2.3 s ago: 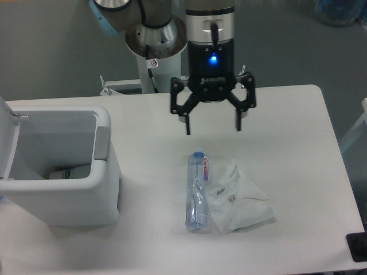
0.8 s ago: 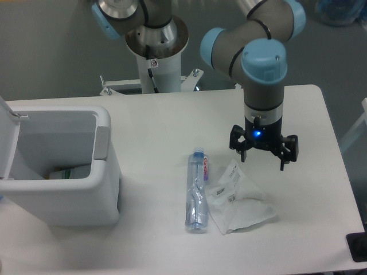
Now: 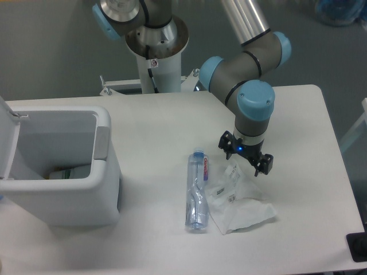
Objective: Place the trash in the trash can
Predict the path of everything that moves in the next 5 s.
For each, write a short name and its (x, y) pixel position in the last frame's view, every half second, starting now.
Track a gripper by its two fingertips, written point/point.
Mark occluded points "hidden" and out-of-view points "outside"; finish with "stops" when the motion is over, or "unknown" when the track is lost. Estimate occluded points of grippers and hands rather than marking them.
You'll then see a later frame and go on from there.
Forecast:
crumpled white plastic wrapper: (239, 201) (239, 201) (240, 206) (252, 221) (204, 194) (155, 167) (111, 145) (82, 145) (53, 144) (31, 144) (31, 149)
gripper: (259, 172)/(232, 157) (250, 179)/(225, 163) (248, 181)/(227, 169) (261, 183)/(261, 183) (268, 169)/(268, 169) (207, 143)/(207, 143) (115, 126)/(115, 126) (67, 103)/(67, 103) (62, 113)/(62, 113) (66, 129)/(66, 129) (67, 141)/(67, 141)

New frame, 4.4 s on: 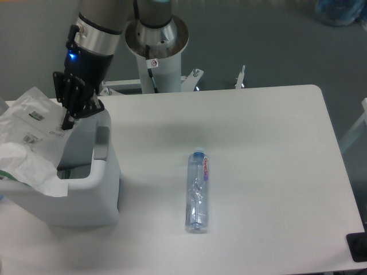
crumpled white plastic wrapper: (31, 143) (31, 148) (30, 150) (46, 158) (68, 169) stops
gripper: (65, 128)/(65, 128) (66, 138)/(66, 138) (60, 141)/(60, 141) (56, 140)/(52, 136) (67, 128)/(38, 106) (187, 109)/(140, 100) (247, 168)/(209, 168) (242, 202)/(207, 202) (233, 216)/(200, 215) (227, 224)/(193, 222) (217, 221)/(185, 219)

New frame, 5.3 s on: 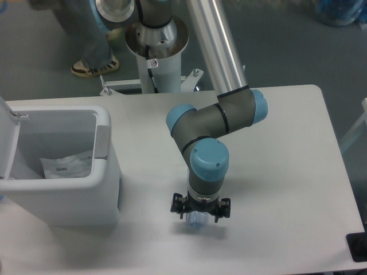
clear plastic bottle: (197, 191) (197, 191) (197, 191) (197, 191) (197, 191) (197, 191) (198, 192) (209, 192) (231, 183) (213, 166) (144, 148)
gripper: (215, 219)/(184, 216) (212, 221)/(181, 216) (213, 221)/(182, 216) (212, 222)/(184, 218) (209, 221)/(185, 218) (209, 222)/(186, 218) (210, 223)/(188, 219) (213, 221)/(192, 219) (260, 205)/(230, 207) (252, 170)/(214, 179) (173, 153)/(130, 159)

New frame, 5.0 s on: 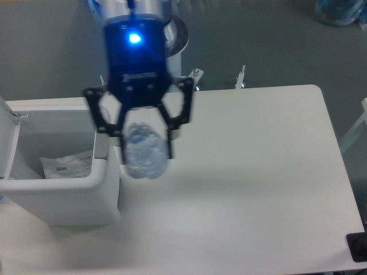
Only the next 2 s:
clear plastic bottle: (144, 148) (72, 148) (73, 146) (53, 154) (53, 154)
gripper: (173, 153)/(130, 159) (82, 159)/(38, 159) (51, 162)/(7, 159) (95, 152)/(36, 152) (241, 177)/(190, 181)

